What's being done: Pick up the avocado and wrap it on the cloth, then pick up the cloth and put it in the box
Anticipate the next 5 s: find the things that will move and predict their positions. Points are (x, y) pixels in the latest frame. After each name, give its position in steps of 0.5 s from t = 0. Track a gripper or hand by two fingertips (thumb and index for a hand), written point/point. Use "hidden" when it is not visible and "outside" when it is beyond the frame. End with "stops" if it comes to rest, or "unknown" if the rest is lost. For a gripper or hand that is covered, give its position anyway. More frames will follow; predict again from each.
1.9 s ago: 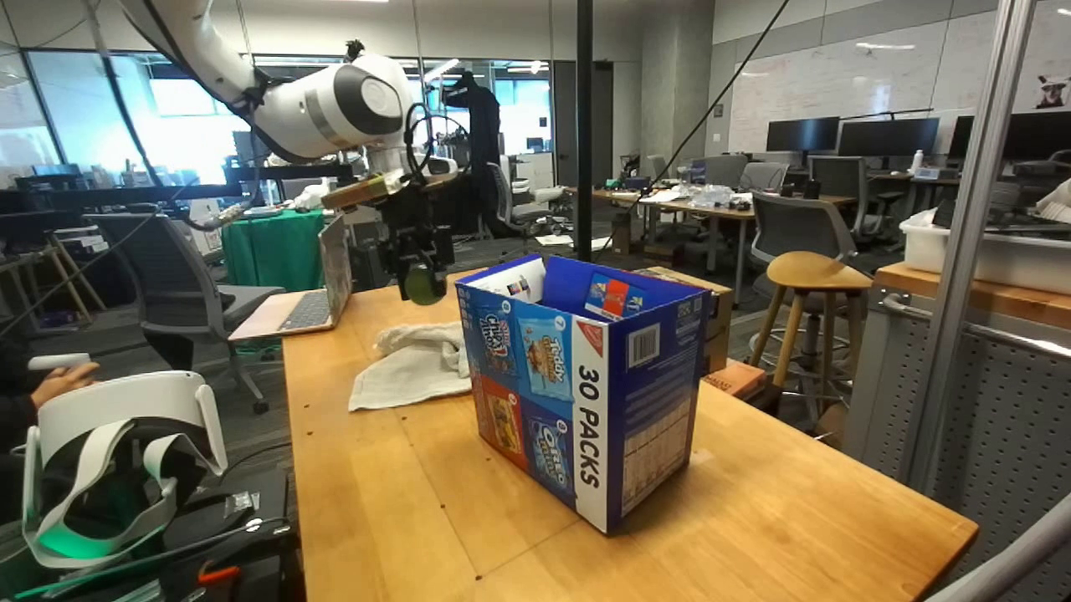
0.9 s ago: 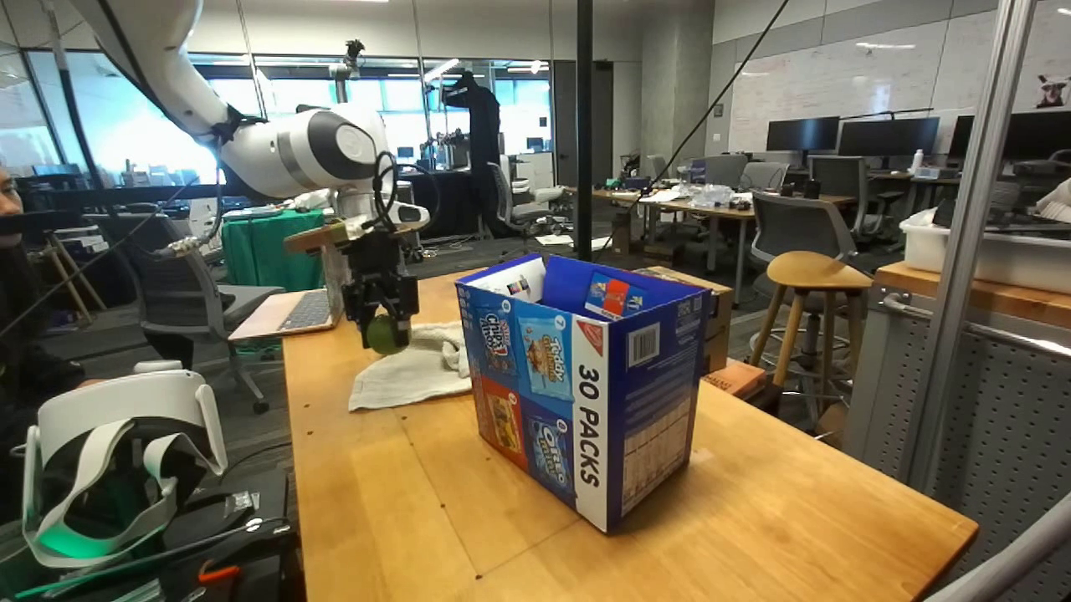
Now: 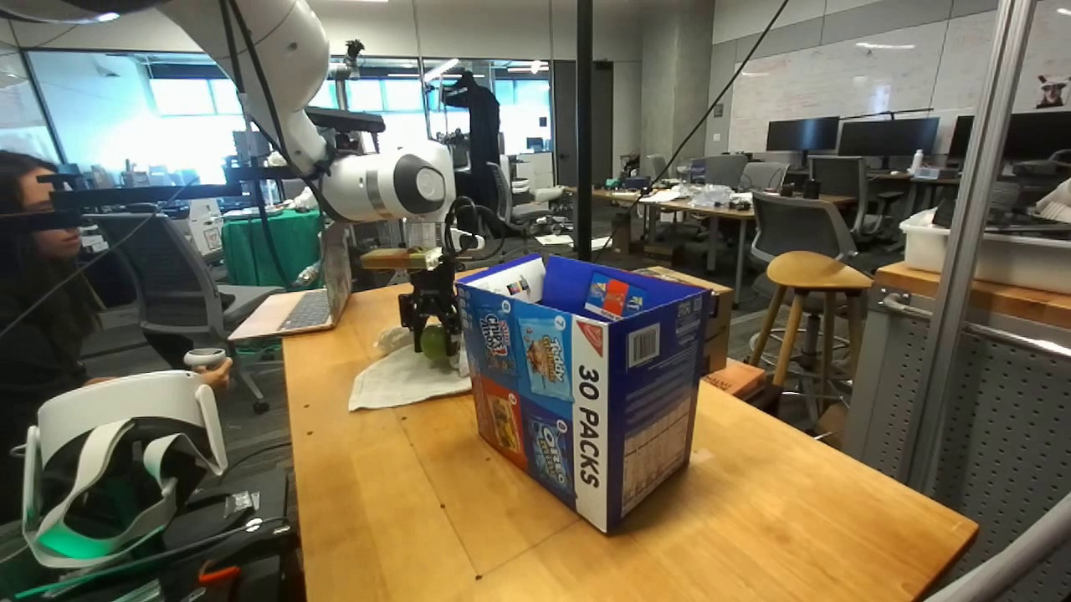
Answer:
white VR controller: (206, 363) (206, 366) (172, 364) (136, 361) (100, 358) (143, 362) (163, 364) (151, 366) (132, 371) stops
human hand: (209, 363)/(231, 360) (211, 366)/(231, 363) (176, 365)/(201, 359) (138, 363)/(169, 355) (100, 361)/(137, 351) (147, 365)/(175, 357) (170, 365)/(194, 359) outside outside outside outside
gripper: (452, 355)/(424, 352) (451, 357)/(423, 353) (457, 353)/(421, 347) (454, 341)/(417, 337) (411, 339)/(377, 335) (386, 350)/(352, 345) (403, 360)/(370, 354) (411, 366)/(379, 358) (399, 370)/(367, 362) (389, 379)/(361, 371) (378, 381)/(368, 377)

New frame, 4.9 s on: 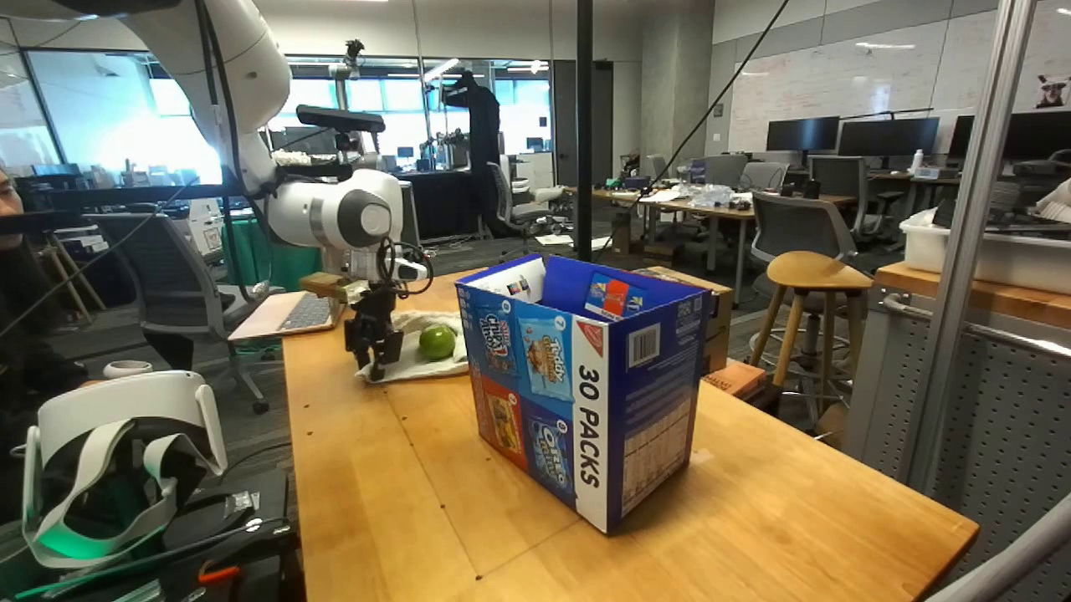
white VR controller: (127, 375) (142, 344) (155, 335) (167, 331) (179, 328) (207, 332) (221, 350) (227, 369) (222, 389) (214, 398) (193, 368)
human hand: outside (147, 338)/(174, 334) (157, 335)/(183, 331) (169, 331)/(194, 327) (181, 328)/(206, 323) (207, 336)/(232, 327) (221, 353)/(246, 344) (227, 375)/(252, 368) (223, 398)/(245, 390) (216, 406)/(237, 399) (193, 373)/(221, 366)
gripper: (380, 381)/(367, 376) (382, 363)/(380, 363) (405, 321)/(403, 321) (421, 308)/(419, 308) (428, 289)/(427, 289) (440, 297)/(438, 297) (457, 307)/(455, 307) (469, 327)/(467, 326) (478, 341)/(476, 340) (483, 354)/(481, 353) (482, 357)/(474, 354)

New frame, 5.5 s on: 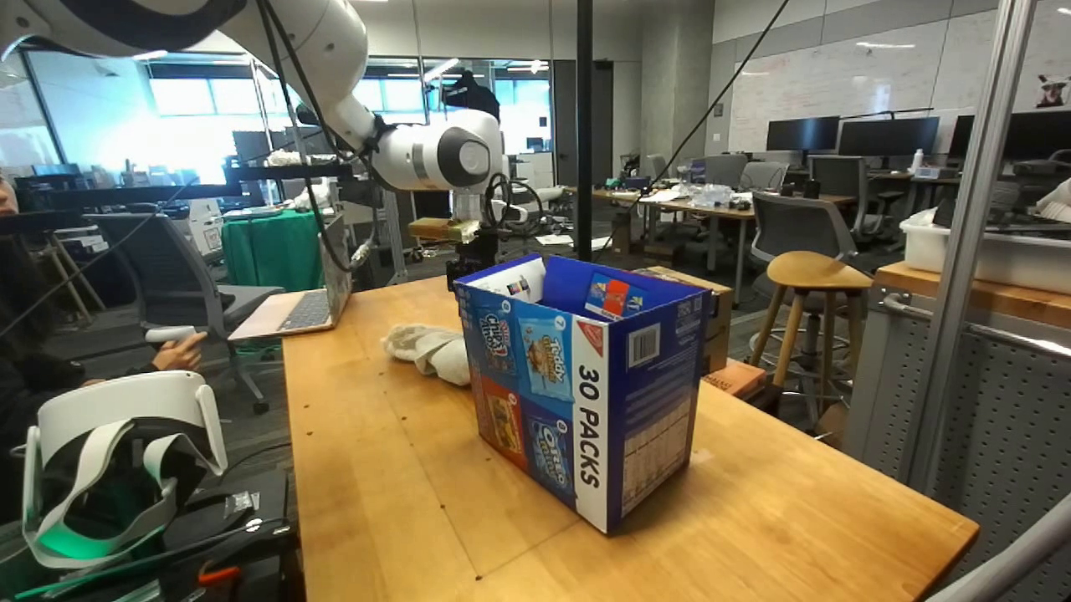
blue cardboard snack box: (582, 388) (582, 388) (582, 388) (582, 388) (589, 390) (597, 392) stops
white VR controller: (172, 341) (172, 356) (194, 373) (216, 392) (216, 391) (215, 390) (214, 388) (199, 367) (161, 343) (112, 335) (92, 341)
human hand: (171, 343)/(206, 334) (174, 357)/(205, 349) (197, 376)/(221, 370) (219, 393)/(241, 385) (220, 394)/(241, 387) (219, 394)/(238, 387) (218, 393)/(236, 388) (201, 369)/(225, 364) (164, 345)/(190, 338) (117, 333)/(143, 327) (96, 340)/(125, 334)
gripper: (492, 324)/(467, 318) (498, 280)/(465, 279) (513, 294)/(476, 302) (526, 326)/(487, 332) (548, 352)/(507, 356) (554, 361)/(519, 363) (539, 365)/(528, 366) (526, 361)/(524, 361) (508, 330)/(505, 330) (478, 294)/(476, 295) (428, 288)/(425, 289)

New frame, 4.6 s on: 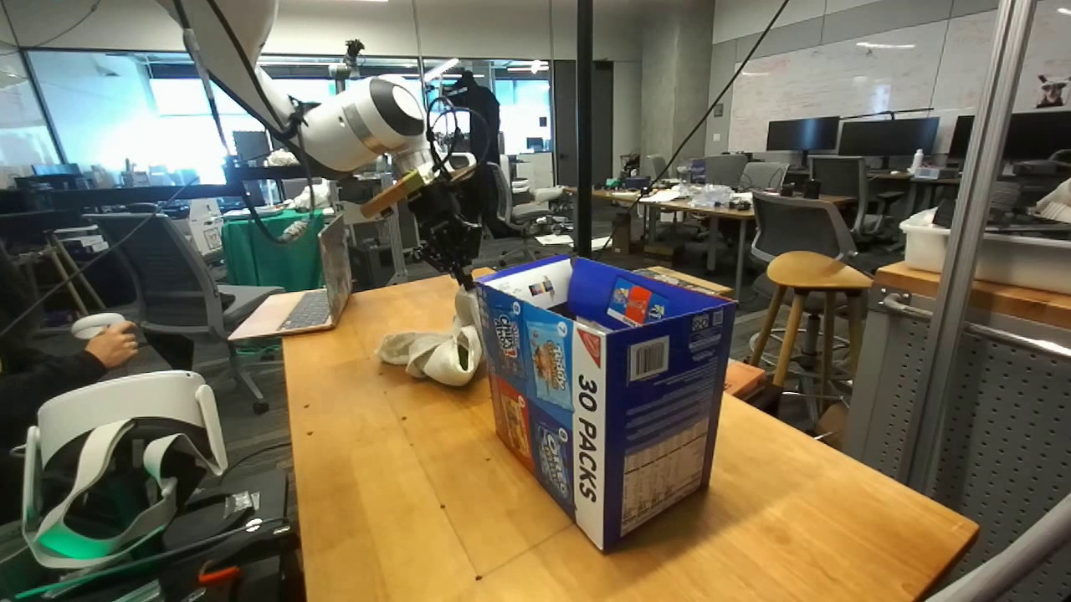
white cloth: (437, 348) (425, 347) (414, 347) (407, 347) (409, 349) (412, 356) stops
white VR controller: (102, 333) (90, 343) (77, 353) (79, 363) (99, 370) hidden hidden (119, 360) (124, 317) (136, 327) (147, 331)
human hand: (107, 331)/(134, 324) (93, 342)/(123, 336) (79, 354)/(111, 348) (81, 366)/(114, 360) (100, 375)/(132, 368) outside outside (121, 361)/(155, 354) (128, 315)/(155, 308) (139, 327)/(165, 320) (148, 331)/(175, 322)
gripper: (472, 288)/(470, 289) (412, 293)/(410, 294) (360, 325)/(358, 326) (346, 338)/(344, 338) (351, 360)/(349, 360) (374, 391)/(372, 390) (398, 413)/(396, 413) (405, 408)/(396, 406) (427, 314)/(398, 320) (405, 278)/(369, 289) (401, 298)/(364, 306)

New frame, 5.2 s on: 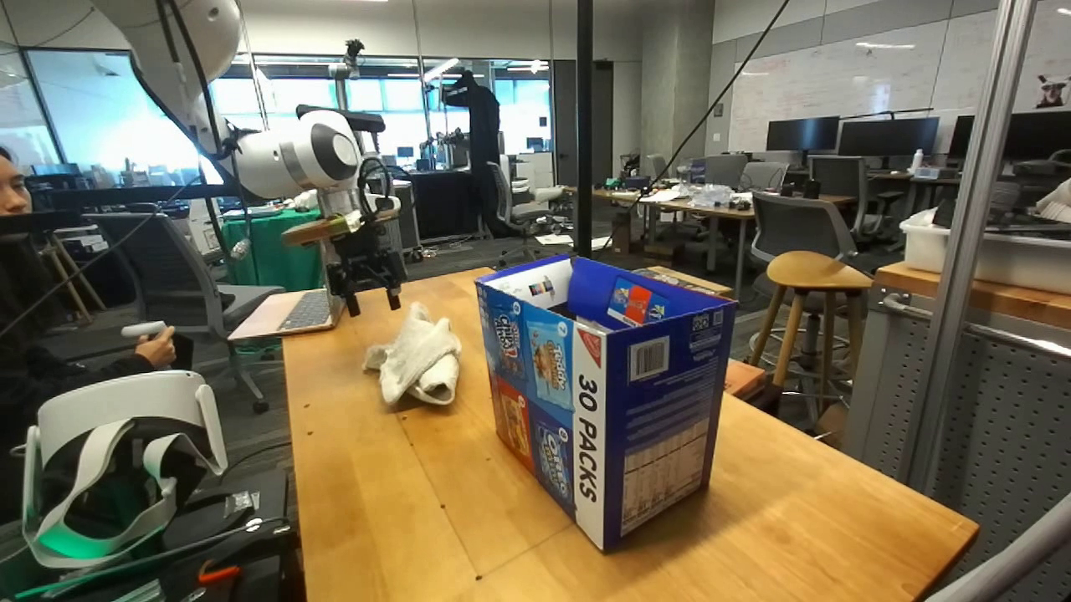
white cloth: (415, 358) (415, 358) (416, 359) (417, 356) (419, 344) (420, 339) (423, 353) (424, 365) (420, 376) stops
white VR controller: (146, 336) (136, 352) (129, 351) (115, 345) (89, 333) (71, 337) (83, 370) (89, 388) hidden hidden (99, 331)
human hand: (147, 336)/(174, 328) (138, 353)/(165, 345) (130, 352)/(158, 344) (118, 345)/(146, 339) (94, 332)/(124, 326) (77, 334)/(109, 329) outside outside outside outside (102, 331)/(137, 322)
gripper: (397, 308)/(359, 314) (394, 333)/(356, 338) (395, 354)/(371, 357) (389, 358)/(386, 358) (407, 279)/(404, 279) (406, 254)/(404, 255) (407, 286)/(406, 287) (403, 344)/(401, 344) (396, 393)/(395, 392) (388, 430)/(380, 425) (421, 333)/(398, 330)

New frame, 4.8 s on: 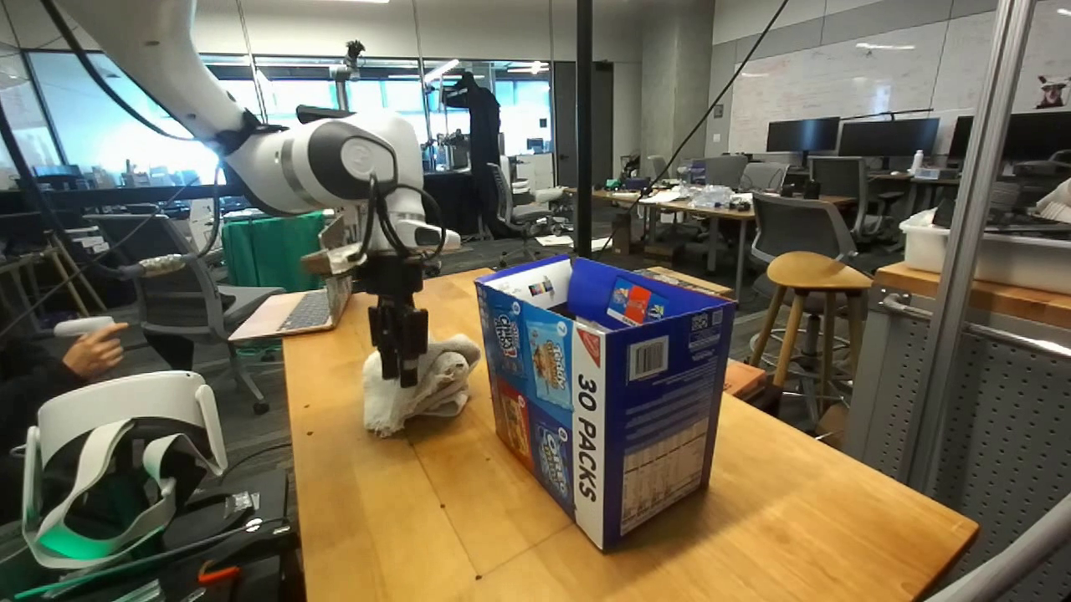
white cloth: (417, 381) (417, 380) (417, 380) (413, 381) (401, 386) (389, 391) (388, 394) (387, 397) (387, 399) (393, 397) (407, 386)
white VR controller: (85, 334) (117, 338) (131, 355) hidden hidden hidden hidden hidden hidden hidden (136, 371)
human hand: (89, 334)/(126, 326) (118, 340)/(152, 330) (132, 358)/(167, 350) outside outside outside outside outside outside outside outside
gripper: (410, 388)/(392, 381) (416, 275)/(388, 278) (416, 299)/(387, 298) (439, 342)/(411, 335) (423, 381)/(399, 364) (393, 394)/(370, 374) (411, 392)/(382, 377) (407, 413)/(377, 399) (404, 418)/(390, 411) (406, 411)/(399, 408) (422, 380)/(415, 377)

